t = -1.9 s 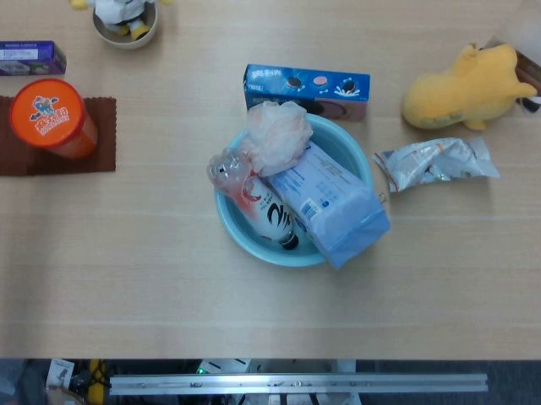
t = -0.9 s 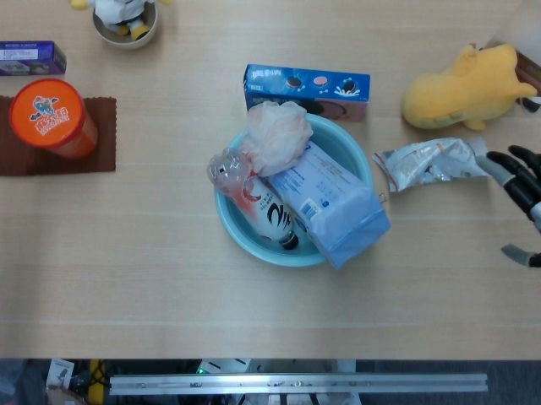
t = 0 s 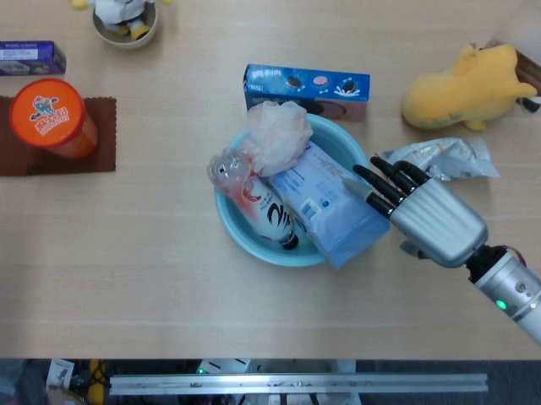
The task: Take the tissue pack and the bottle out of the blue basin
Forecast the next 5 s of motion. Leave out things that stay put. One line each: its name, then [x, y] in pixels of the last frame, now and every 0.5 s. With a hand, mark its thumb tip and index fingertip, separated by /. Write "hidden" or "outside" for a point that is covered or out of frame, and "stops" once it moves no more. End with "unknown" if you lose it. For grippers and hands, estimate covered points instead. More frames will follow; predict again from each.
blue tissue pack: [325, 201] [325, 200] [321, 186] [374, 157] [444, 146] [448, 159] [452, 179] [444, 212] [429, 226] stops
plastic bottle with black cap: [253, 198] [253, 198] [259, 195] [288, 185] stops
pale pink bath pouf: [276, 138] [276, 138] [263, 111] [198, 111] [176, 120] stops
silver snack bag: [436, 163] [436, 163] [436, 163] [436, 163] [436, 163] [438, 174] [470, 231] [491, 243] stops
five-fingered robot hand: [402, 245]/[345, 181] [380, 237]/[322, 175] [370, 223]/[327, 166] [431, 211]/[393, 139] [492, 202]/[463, 128] [494, 212]/[462, 146] [504, 223]/[468, 146] [500, 229]/[467, 151] [483, 216]/[440, 141] [396, 204]/[332, 156] [331, 211]/[270, 170]

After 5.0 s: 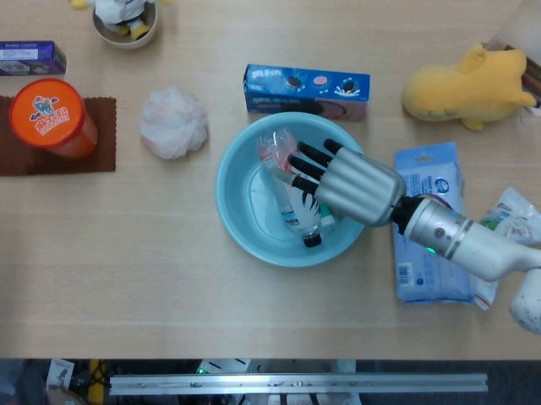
plastic bottle with black cap: [291, 186] [291, 186] [291, 186] [294, 184] [306, 180] [301, 180] [302, 180] [305, 176] [310, 171] [310, 170] [314, 161]
blue basin: [293, 189] [293, 189] [293, 189] [295, 188] [303, 184] [303, 184] [303, 183] [306, 179] [309, 173] stops
small yellow toy: hidden hidden hidden hidden hidden hidden [347, 204] [347, 202] [341, 210] [336, 213] [333, 214]
five-fingered robot hand: [331, 211]/[270, 170] [307, 213]/[246, 179] [302, 215]/[245, 184] [306, 214]/[250, 183] [322, 207]/[268, 173] [306, 213]/[252, 189] [306, 213]/[253, 190] [309, 209]/[261, 183] [315, 204]/[281, 183] [313, 202]/[283, 183] [315, 192]/[286, 175]

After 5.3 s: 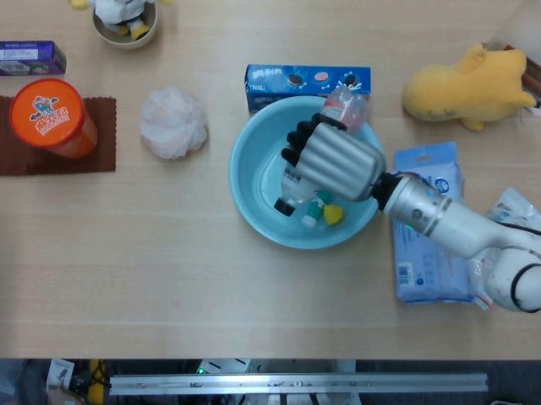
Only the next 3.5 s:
blue tissue pack: [431, 224] [431, 224] [431, 224] [427, 242] [426, 248] stops
plastic bottle with black cap: [323, 148] [420, 121] [488, 133] [476, 158] [481, 166] [473, 163] [459, 154] [458, 151]
five-fingered robot hand: [323, 180]/[292, 165] [423, 156]/[391, 127] [488, 160]/[462, 131] [478, 179]/[455, 149] [482, 187]/[460, 157] [482, 182]/[454, 144] [482, 172]/[446, 121] outside

